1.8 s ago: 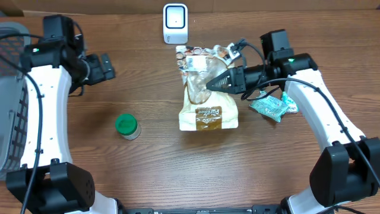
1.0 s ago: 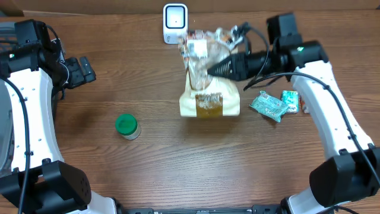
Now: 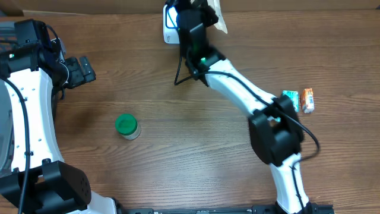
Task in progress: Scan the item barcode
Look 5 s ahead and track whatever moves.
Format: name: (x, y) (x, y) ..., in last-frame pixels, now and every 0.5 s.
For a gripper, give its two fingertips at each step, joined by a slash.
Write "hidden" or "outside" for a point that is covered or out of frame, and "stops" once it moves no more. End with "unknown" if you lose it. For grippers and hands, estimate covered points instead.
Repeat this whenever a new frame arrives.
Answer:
beige and brown snack pouch: (207, 8) (200, 16) (195, 23) (198, 22) (226, 41) (267, 71) (291, 91) (273, 85) (267, 81) stops
robot's right gripper: (202, 0)/(202, 0) (198, 17)/(198, 17) (196, 21)/(196, 21) (196, 24)/(196, 24) (230, 23)/(231, 23) (311, 69)/(311, 69) (299, 93)/(304, 99) (302, 110)/(311, 119) (252, 75)/(268, 80) (185, 89)/(204, 87) (182, 95)/(200, 96)

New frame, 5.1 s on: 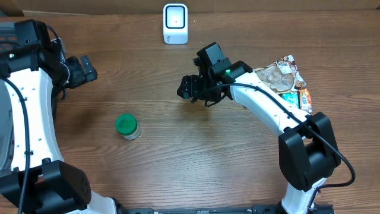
jar with green lid: (128, 127) (133, 125) (138, 124) (150, 125) (169, 127) (169, 127) (169, 127) (169, 127) hidden hidden hidden
robot's left gripper: (65, 89)/(94, 75) (97, 106)/(98, 106) (110, 129)/(110, 129) (144, 121)/(144, 121) (153, 118)/(153, 118) (94, 80)/(109, 73) (84, 72)/(111, 63) stops
robot's right gripper: (182, 95)/(200, 95) (182, 94)/(201, 94) (182, 94)/(201, 94) (182, 94)/(201, 94) (183, 94)/(202, 94) (179, 97)/(197, 94) (164, 122)/(184, 106) (164, 132)/(181, 113) (170, 132)/(180, 119) (182, 130)/(184, 114) (180, 134)/(183, 107)

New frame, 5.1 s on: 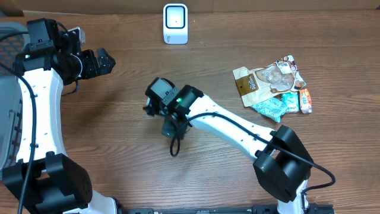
robot's right gripper: (176, 130)/(183, 103) (181, 104)/(208, 99) (171, 115)/(198, 118) (178, 119)/(196, 118) (181, 125)/(193, 113) (190, 132)/(188, 109) (173, 115)/(193, 95) (178, 117)/(204, 118) (185, 119)/(200, 117) (180, 116)/(188, 102) (181, 130)/(182, 115)

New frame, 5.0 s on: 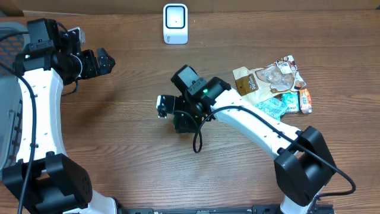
jar with green lid: (184, 122) (184, 124) (183, 125) (184, 125) (185, 125) (186, 125) (187, 123) (183, 115) (188, 94) (195, 70) (189, 41)
robot's right gripper: (181, 130)/(182, 115) (180, 130)/(188, 106) (168, 115)/(191, 98) (173, 124)/(194, 110) (172, 128)/(190, 114) (179, 127)/(195, 114) (182, 126)/(195, 116) (181, 117)/(194, 110) (196, 72)/(202, 71) (201, 64)/(202, 63) (183, 61)/(196, 57)

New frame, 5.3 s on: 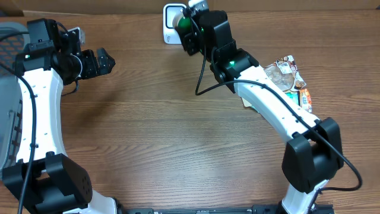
jar with green lid: (184, 24) (182, 9) (179, 3) (176, 2) (175, 8) (175, 9) (174, 8) (165, 16) (153, 53) (196, 92) (237, 96)
robot's right gripper: (181, 29)/(196, 19) (175, 1)/outside (180, 20)/(187, 8) (172, 9)/outside (174, 20)/(178, 7) (173, 20)/(178, 8) (173, 19)/(178, 6) (160, 23)/(167, 9) (148, 69)/(158, 57) (191, 97)/(204, 90) (235, 89)/(251, 86)

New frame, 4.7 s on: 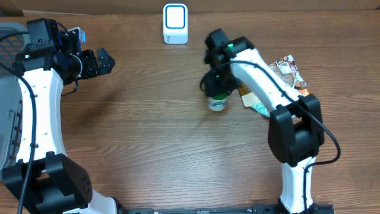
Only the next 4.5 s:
beige and brown snack pouch: (269, 81) (277, 79) (284, 71) (285, 68) stops
jar with green lid: (218, 98) (250, 95) (271, 93) (259, 90) (254, 89) (259, 90) (262, 90) stops
teal plastic packet: (269, 106) (271, 108) (276, 115) stops
robot's right gripper: (215, 94)/(229, 89) (244, 89)/(260, 87) (265, 84)/(281, 86) (248, 81)/(265, 82) (251, 84)/(269, 84) (258, 78)/(287, 80) (249, 55)/(286, 56) (237, 67)/(272, 66) (246, 49)/(285, 49) (281, 58)/(319, 62)

